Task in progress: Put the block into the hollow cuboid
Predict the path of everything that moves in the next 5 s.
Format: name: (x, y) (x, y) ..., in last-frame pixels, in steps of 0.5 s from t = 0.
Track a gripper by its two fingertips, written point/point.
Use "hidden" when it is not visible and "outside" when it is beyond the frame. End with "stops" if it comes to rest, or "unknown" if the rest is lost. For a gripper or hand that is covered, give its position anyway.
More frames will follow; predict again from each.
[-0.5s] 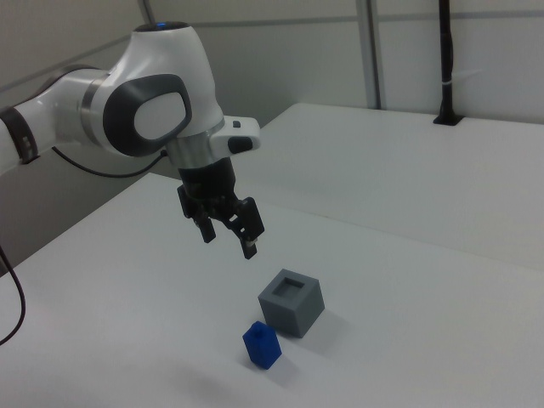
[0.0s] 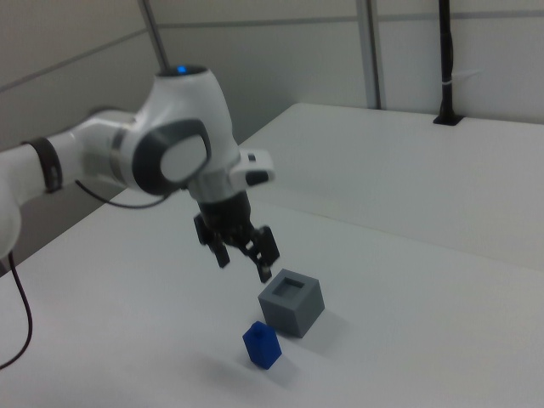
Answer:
blue block: (262, 345) (262, 345) (262, 345) (261, 328) (262, 308) (269, 296) (276, 285) (282, 276) (284, 277) stops
gripper: (266, 280)/(228, 267) (276, 345)/(240, 330) (274, 357)/(247, 344) (267, 336)/(250, 328) (268, 295)/(251, 288) (283, 263)/(266, 256) (289, 271)/(270, 266) (289, 274)/(270, 269) (289, 275)/(270, 270) (292, 278)/(273, 273) (297, 271)/(270, 264)

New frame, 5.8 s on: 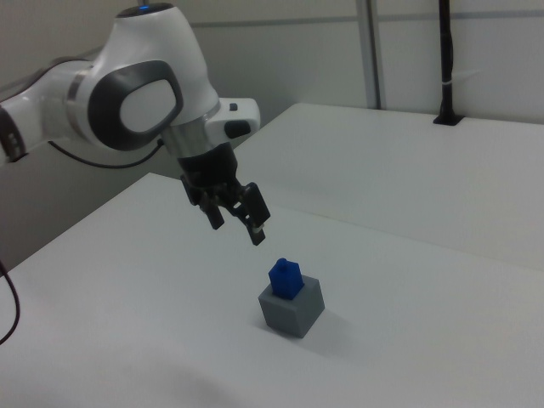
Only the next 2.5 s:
gripper: (260, 240)/(223, 226) (251, 253)/(214, 237) (251, 253)/(214, 237) (251, 254)/(214, 238) (251, 254)/(214, 238) (253, 249)/(216, 232)

